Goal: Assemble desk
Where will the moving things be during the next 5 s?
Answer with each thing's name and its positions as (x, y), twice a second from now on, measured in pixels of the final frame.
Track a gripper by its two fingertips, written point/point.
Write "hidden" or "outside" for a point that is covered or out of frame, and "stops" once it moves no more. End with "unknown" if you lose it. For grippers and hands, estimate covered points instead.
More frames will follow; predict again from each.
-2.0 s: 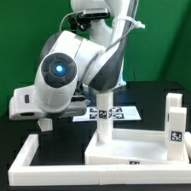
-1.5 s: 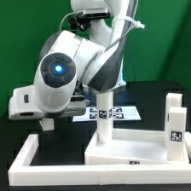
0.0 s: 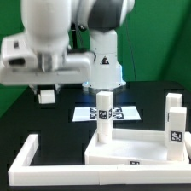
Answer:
white desk leg with marker tags: (48, 95) (50, 95) (55, 95) (64, 95) (85, 96) (102, 91) (98, 88) (92, 91) (86, 94) (91, 108) (95, 122)
gripper: (38, 90)/(50, 90) (30, 84)/(43, 84) (51, 77)/(66, 78) (47, 73)/(62, 75) (86, 82)/(100, 83) (93, 79)/(108, 79) (102, 73)/(117, 73) (99, 73)/(113, 73) (79, 79)/(94, 79) (85, 97)/(100, 98) (89, 107)/(103, 108)

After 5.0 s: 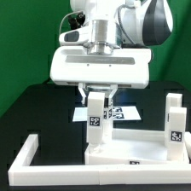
white desk leg with marker tags: (95, 122) (98, 125) (100, 127) (97, 128) (97, 128) (97, 128) (96, 128) (95, 128) (94, 128) (98, 129) (107, 132)
gripper: (89, 107)/(103, 108) (93, 110)/(107, 111) (94, 114)/(108, 115) (86, 114)/(115, 116) (85, 114)/(116, 116) (83, 110)/(115, 109) (84, 118)/(114, 116) (78, 118)/(108, 117) (87, 117)/(100, 118) (94, 118)/(102, 121) (107, 120)/(109, 125)

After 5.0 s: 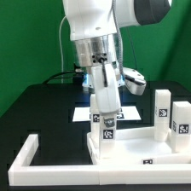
white desk leg with marker tags: (107, 132) (107, 132) (107, 132) (107, 132) (106, 132) (107, 134) (107, 135) (107, 135) (107, 135) (106, 135) (104, 134)
white desk top with attached legs: (139, 144) (139, 144) (139, 144) (139, 144) (141, 145) (142, 147) stops
gripper: (107, 120)/(109, 125) (104, 118)/(114, 127) (100, 120)/(125, 125) (95, 120)/(128, 120) (98, 119)/(112, 121) (101, 119)/(104, 123) (102, 117)/(105, 125) (98, 119)/(119, 124) (91, 124)/(124, 121) (96, 123)/(116, 123) (99, 121)/(109, 124)

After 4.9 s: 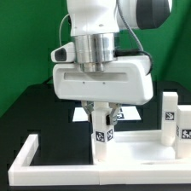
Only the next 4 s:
gripper: (96, 122)/(108, 124) (100, 120)/(104, 124) (96, 120)/(116, 127) (90, 124)/(121, 125) (92, 125)/(118, 124) (98, 124)/(112, 125) (104, 122)/(106, 128) (106, 122)/(105, 128) (107, 122)/(103, 128)

